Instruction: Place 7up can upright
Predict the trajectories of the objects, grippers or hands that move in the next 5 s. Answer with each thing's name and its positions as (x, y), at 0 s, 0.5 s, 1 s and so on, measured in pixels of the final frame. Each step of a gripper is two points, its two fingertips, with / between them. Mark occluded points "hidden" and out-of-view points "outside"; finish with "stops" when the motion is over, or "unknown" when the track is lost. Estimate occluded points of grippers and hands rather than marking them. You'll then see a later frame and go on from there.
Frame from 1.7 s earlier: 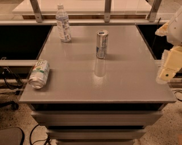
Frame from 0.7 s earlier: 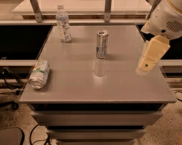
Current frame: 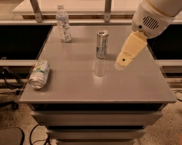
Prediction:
robot gripper: (118, 69)/(132, 31) (112, 71)/(125, 33) (93, 76)/(109, 39) (69, 81)/(98, 51) (61, 83)/(96, 55) (51, 82)/(89, 56) (37, 78)/(80, 58) (25, 71)/(73, 59) (18, 63)/(69, 57) (16, 63)/(68, 59) (15, 62)/(66, 60)

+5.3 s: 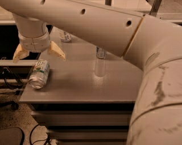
7up can: (39, 74) (39, 74) (39, 74) (39, 74) (39, 74) (39, 72) (36, 67) (33, 63) (30, 60) (31, 59) (33, 55)
robot gripper: (14, 62)/(65, 60) (14, 62)/(63, 62) (15, 65)/(63, 64) (19, 68)/(60, 68) (30, 72)/(53, 73) (30, 70)/(50, 71) (26, 66)/(47, 66) (21, 62)/(43, 60) (18, 60)/(39, 56) (19, 59)/(40, 54) (20, 55)/(40, 49)

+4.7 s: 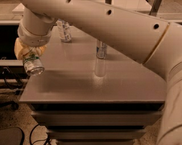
7up can: (31, 59) (33, 53) (36, 50) (38, 51) (40, 52) (40, 51) (40, 51) (39, 52) (40, 52) (40, 53) (40, 54)
robot gripper: (19, 59)/(40, 54) (21, 53)/(40, 47) (23, 51)/(38, 42) (26, 51)/(37, 41) (27, 52)/(36, 42) (28, 51)/(35, 41) (27, 51)/(34, 41) (27, 52)/(34, 42) (29, 52)/(35, 42) (29, 53)/(36, 43) (29, 54)/(35, 44)

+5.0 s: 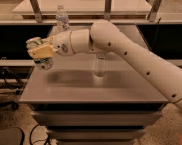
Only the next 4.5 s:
7up can: (40, 54) (40, 57) (39, 60) (39, 62) (39, 63) (39, 65) (38, 66) (40, 69) (42, 71) (42, 71)
robot gripper: (29, 54)/(35, 44) (29, 58)/(35, 47) (29, 61)/(35, 50) (29, 64)/(34, 52) (30, 65)/(35, 53) (29, 67)/(34, 54) (29, 68)/(34, 56) (31, 75)/(39, 51) (32, 78)/(44, 43) (32, 74)/(44, 40)

